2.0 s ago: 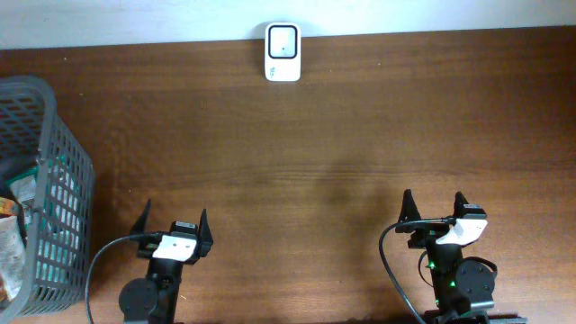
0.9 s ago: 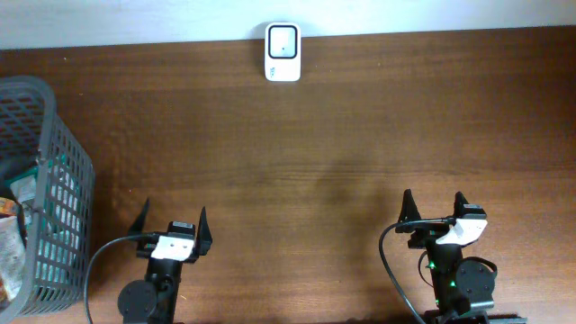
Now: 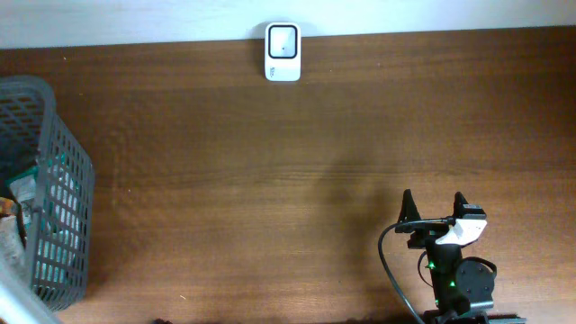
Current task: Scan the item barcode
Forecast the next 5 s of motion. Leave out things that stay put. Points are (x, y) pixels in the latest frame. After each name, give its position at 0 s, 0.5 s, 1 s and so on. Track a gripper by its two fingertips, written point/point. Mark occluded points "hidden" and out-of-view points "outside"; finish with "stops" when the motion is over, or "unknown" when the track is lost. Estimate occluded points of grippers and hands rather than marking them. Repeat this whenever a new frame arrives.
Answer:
small mint-green packet: hidden hidden (5, 245) (216, 162) (264, 149) (272, 154) (279, 159) (279, 159) (279, 159) (288, 159) (312, 157)
large green and white pouch: (38, 212) (38, 212) (38, 212) (38, 212) (38, 212) (38, 212) (38, 212) (48, 170) (150, 105) (233, 173) (249, 178)
robot's left gripper: outside/(13, 134) (24, 266)/(47, 239) outside (240, 109)/(240, 109) (257, 103)/(294, 116) outside (30, 223)/(54, 206) outside (193, 90)/(193, 90) (235, 158)/(235, 158) (171, 89)/(222, 84)

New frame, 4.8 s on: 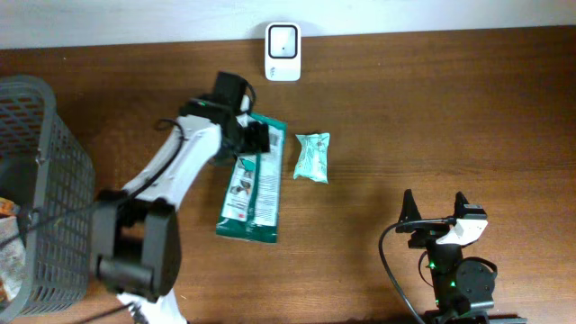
small orange tissue pack: (6, 207) hidden (6, 207) hidden hidden hidden (343, 176) (345, 180) (346, 184) stops
white tube with gold cap: (10, 257) hidden (10, 257) hidden hidden hidden (10, 257) hidden hidden hidden (20, 217)
robot's left gripper: (239, 153)/(270, 148) outside/(3, 95) outside outside/(3, 194) outside (278, 115)/(283, 115) (334, 152)/(369, 165) (2, 135)/(55, 102) outside/(23, 239) (3, 287)/(43, 256) (35, 241)/(56, 227)

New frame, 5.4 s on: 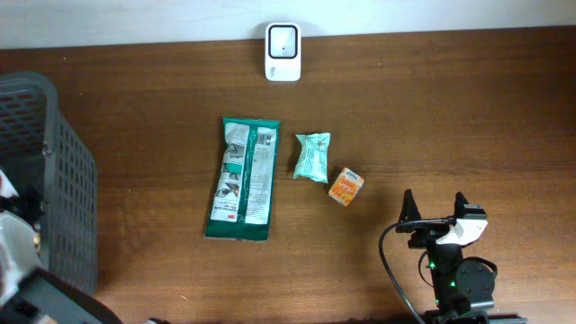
white tube with gold cap: (13, 202) (140, 98) (287, 172) (292, 175) stops
small jar with green lid: hidden (7, 289) (7, 289) (7, 289) hidden hidden hidden (51, 229) (111, 195) (170, 161) (206, 140)
robot's left gripper: (26, 221)/(31, 218) (176, 95)/(184, 97) (283, 174)/(302, 175) (166, 96)/(205, 87) outside outside outside/(24, 233) (1, 241)/(28, 220) (67, 59)/(108, 55) (183, 115)/(210, 116) (183, 123)/(222, 124)

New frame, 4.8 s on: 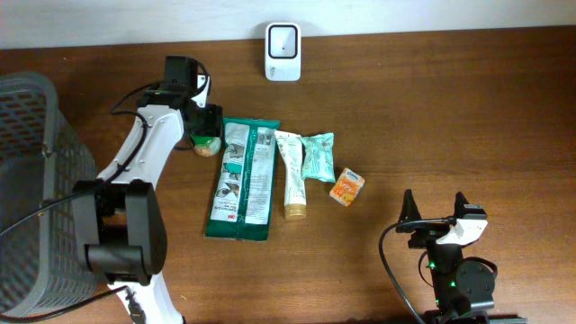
small orange tissue pack: (347, 186) (347, 186) (347, 186) (347, 186) (347, 186) (347, 186) (349, 184) (351, 182) hidden (348, 154) (354, 135)
robot's left gripper: (188, 122)/(217, 124) (137, 81)/(190, 81) (41, 118)/(99, 107) stops
robot's right gripper: (409, 192)/(454, 194) (409, 192)/(454, 194) (409, 192)/(454, 194) (386, 200)/(428, 188) (362, 170)/(398, 176) (343, 199)/(346, 199) (334, 203)/(338, 202) (369, 171)/(374, 172) (340, 197)/(349, 197) (350, 157)/(366, 163) (349, 166)/(349, 166)

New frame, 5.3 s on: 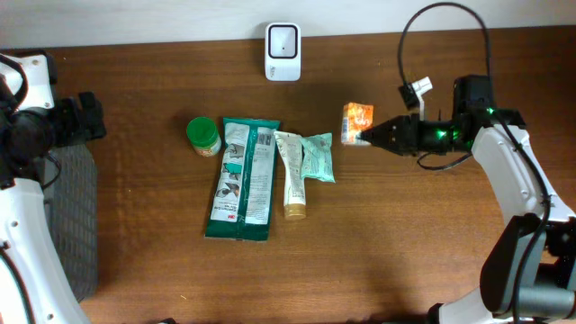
small orange tissue pack: (357, 124) (334, 61) (320, 110) (351, 136) (383, 163) (367, 132) (352, 101) (332, 63) (312, 25) (300, 3) hidden
robot's right gripper: (365, 136)/(365, 136) (341, 78)/(341, 78) (329, 123)/(329, 123) (365, 162)/(365, 162) (385, 171)/(393, 174) (357, 168)/(357, 168) (358, 113)/(358, 113) (299, 51)/(299, 51) (287, 29)/(287, 29) (399, 51)/(399, 51) (434, 135)/(452, 144)

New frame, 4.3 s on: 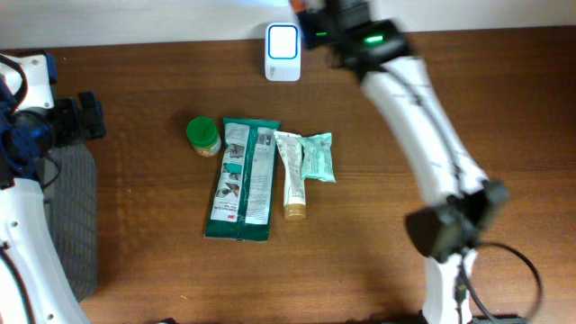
small mint-green packet: (317, 157) (317, 157) (317, 157) (317, 160) (319, 166) (322, 168) (331, 165) (334, 159) (328, 146) (324, 143) (321, 148)
small orange tissue pack: (300, 3) hidden hidden (436, 149) (436, 149) (436, 149) (436, 149) (436, 149) hidden hidden hidden
robot's right gripper: (310, 10)/(310, 10) (440, 138)/(440, 139) (308, 128)/(318, 129) (320, 145)/(321, 145) (304, 144)/(314, 144) (294, 177)/(296, 176) (306, 182)/(311, 182) (363, 151)/(380, 157) (335, 156)/(349, 164) (329, 142)/(345, 156) (361, 157)/(361, 157)

